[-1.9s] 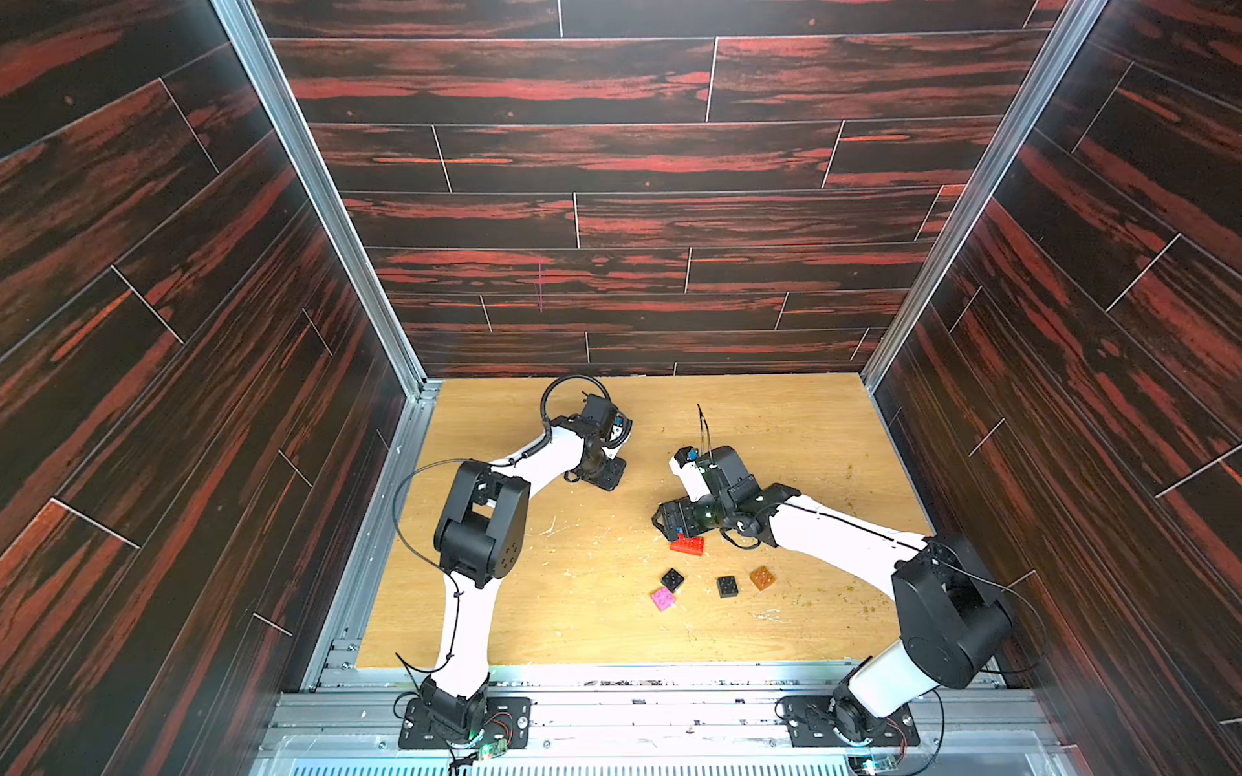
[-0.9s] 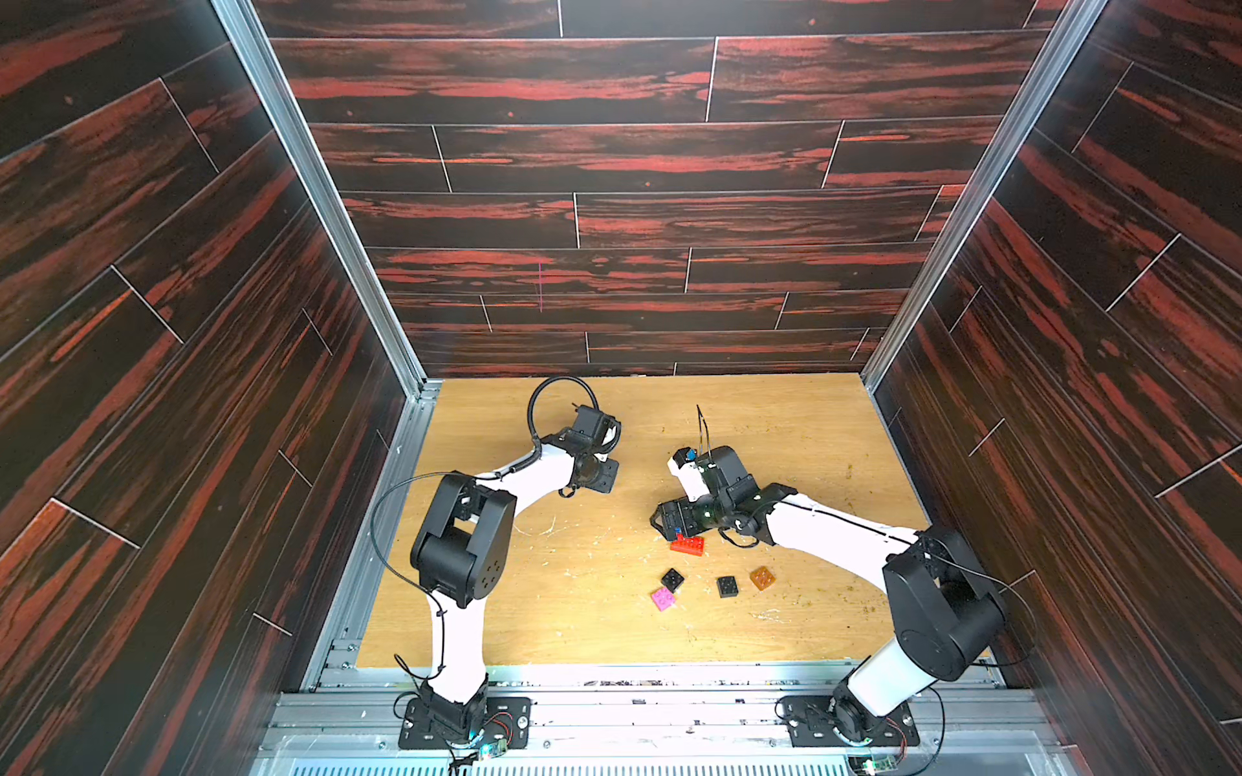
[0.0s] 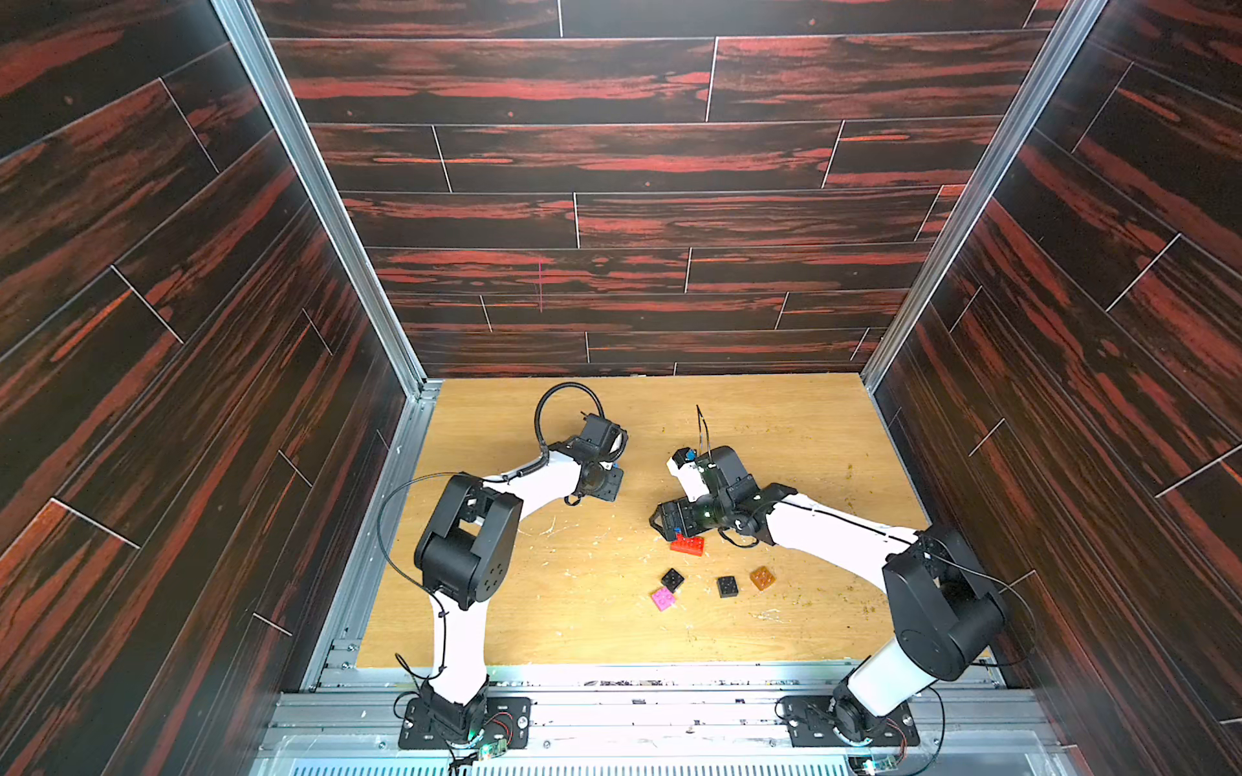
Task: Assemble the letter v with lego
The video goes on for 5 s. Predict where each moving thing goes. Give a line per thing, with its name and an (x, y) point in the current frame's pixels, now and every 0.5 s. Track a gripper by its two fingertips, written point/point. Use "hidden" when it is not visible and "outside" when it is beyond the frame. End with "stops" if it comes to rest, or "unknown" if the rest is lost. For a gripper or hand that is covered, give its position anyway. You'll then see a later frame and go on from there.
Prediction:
right gripper: (652, 518)/(670, 539) (652, 518)/(670, 539) (652, 518)/(670, 539) (652, 518)/(670, 539) (652, 518)/(670, 539) (652, 518)/(670, 539) (652, 518)/(670, 539) (651, 519)/(668, 540) (651, 523)/(668, 544) (653, 536)/(669, 556) (656, 549)/(671, 569)

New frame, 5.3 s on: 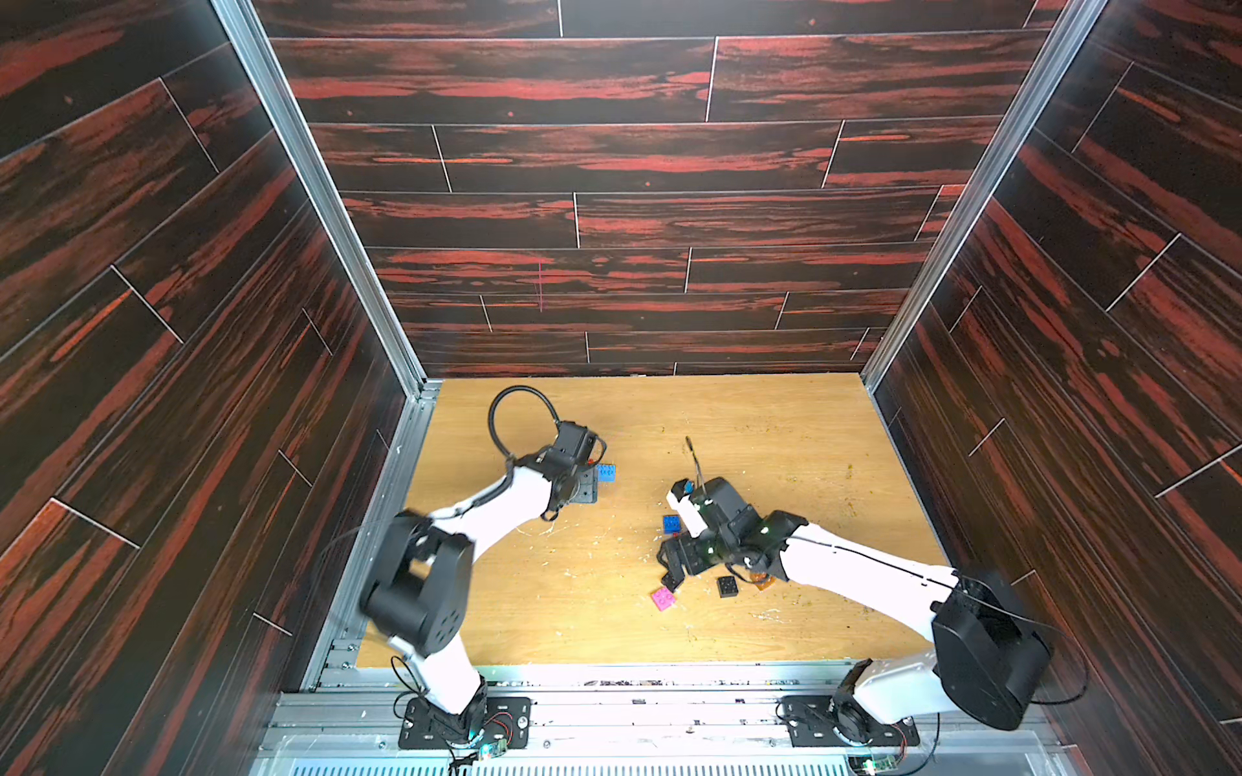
left gripper: (574, 487)/(592, 495) (575, 505)/(589, 520) (576, 524)/(586, 545) (576, 525)/(586, 547) (576, 528)/(586, 549) (576, 528)/(586, 550) (576, 529)/(586, 551) (576, 530)/(586, 553) (577, 530)/(586, 554) (584, 535)/(591, 561) (605, 548)/(607, 579)
right gripper: (658, 557)/(671, 576) (655, 577)/(670, 598) (652, 598)/(668, 619) (649, 594)/(665, 617) (648, 592)/(664, 615) (648, 592)/(664, 616) (648, 594)/(664, 617) (648, 596)/(664, 619) (652, 597)/(668, 622) (663, 593)/(680, 616) (670, 584)/(689, 605)

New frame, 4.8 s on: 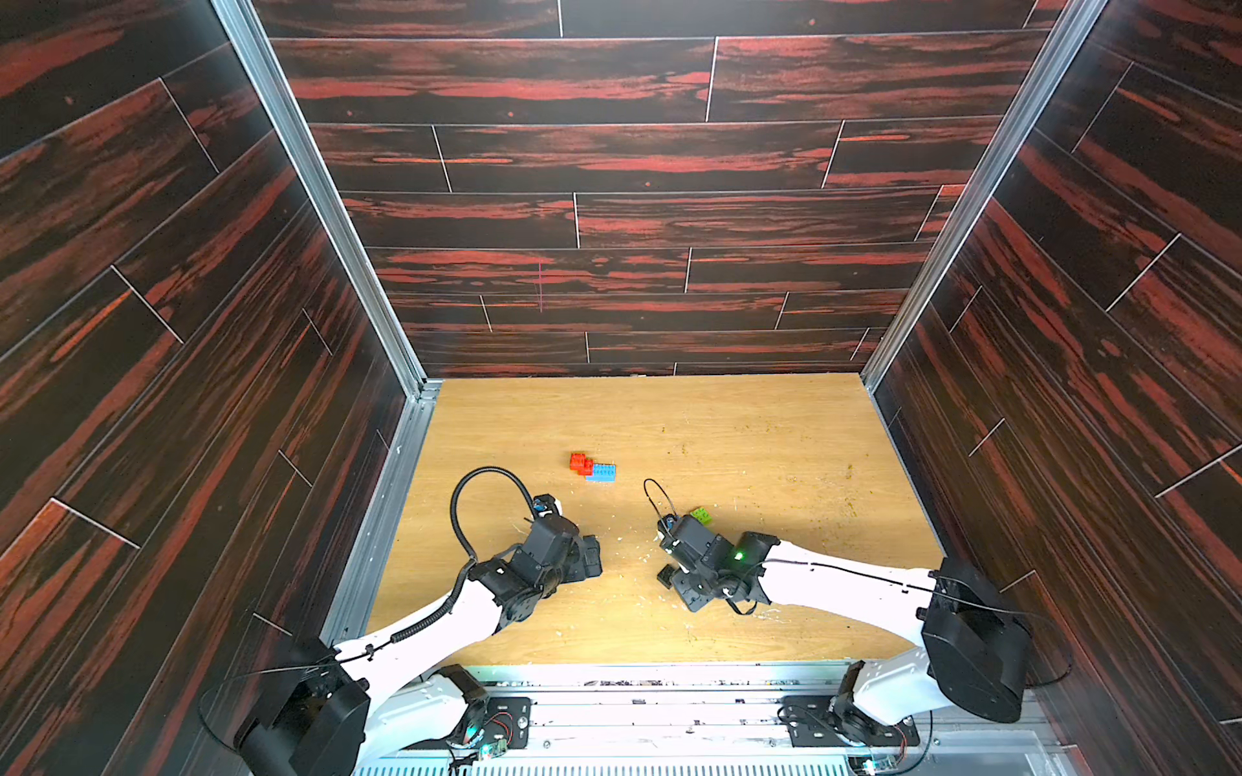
left gripper: (592, 541)/(598, 570) (614, 553)/(612, 587) (618, 558)/(614, 592) (621, 560)/(615, 593) (618, 561)/(612, 595) (615, 561)/(609, 598) (613, 561)/(607, 598) (603, 559)/(600, 596) stops
right gripper: (670, 584)/(689, 605) (669, 583)/(688, 604) (667, 581)/(685, 601) (664, 579)/(682, 600) (662, 577)/(680, 598) (668, 582)/(685, 601) (666, 580)/(683, 599) (639, 559)/(654, 580) stops

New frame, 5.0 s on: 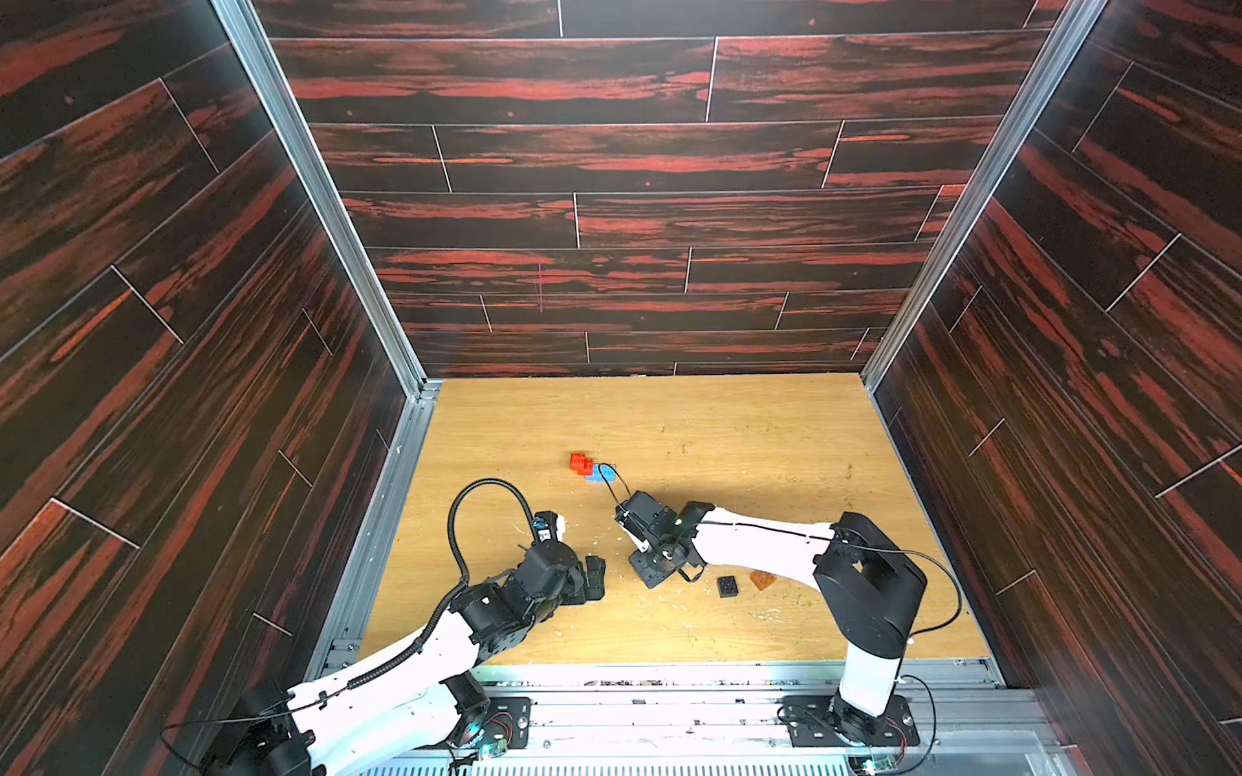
left gripper: (602, 561)/(600, 596) (602, 559)/(600, 596) (600, 559)/(598, 596) (598, 561)/(596, 596) (598, 561)/(596, 596) (596, 559)/(596, 594) (596, 559)/(596, 594) (588, 541)/(592, 568) (574, 507)/(576, 534) (571, 477)/(576, 498) (577, 467)/(579, 488)
right gripper: (635, 563)/(650, 584) (633, 566)/(650, 590) (637, 570)/(652, 594) (637, 568)/(652, 594) (639, 568)/(654, 594) (639, 569)/(654, 596) (642, 570)/(656, 596) (638, 554)/(653, 577) (631, 491)/(647, 516) (621, 475)/(637, 497) (614, 472)/(630, 492)

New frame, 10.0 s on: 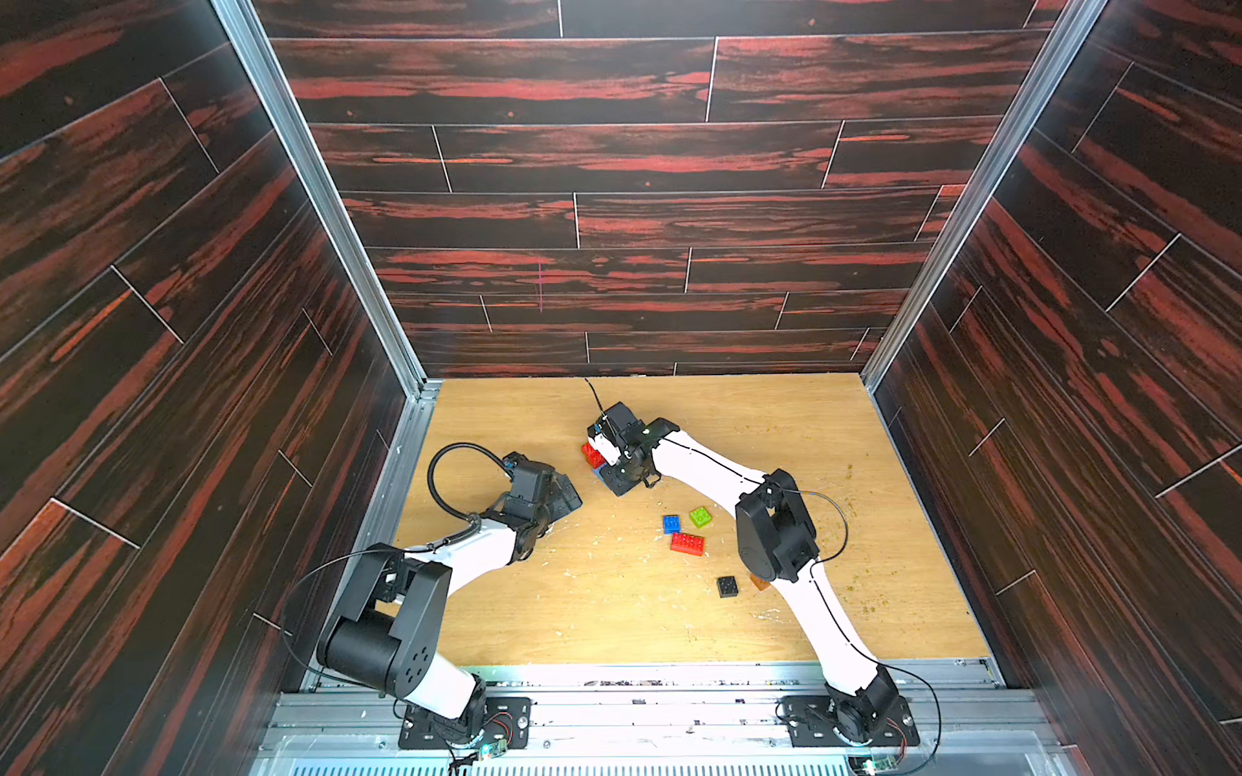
red and light blue lego assembly: (598, 462) (598, 462) (598, 462) (596, 460) (589, 465) (590, 466) (590, 466) (587, 466) (564, 477) (556, 493) (557, 503)
left gripper: (565, 477)/(578, 502) (565, 477)/(578, 502) (563, 483)/(578, 508) (561, 485)/(576, 510) (554, 488)/(570, 513) (551, 492)/(567, 517) (551, 494)/(567, 520) (550, 495)/(565, 520) (539, 498)/(556, 522) (536, 502)/(552, 527) (534, 506)/(551, 531)
right gripper: (602, 471)/(619, 491) (598, 473)/(615, 495) (592, 468)/(607, 487) (596, 468)/(611, 487) (589, 463)/(605, 479) (588, 469)/(605, 487) (590, 476)/(605, 494) (588, 477)/(604, 493) (573, 484)/(584, 499) (567, 497)/(575, 514) (568, 504)/(576, 521)

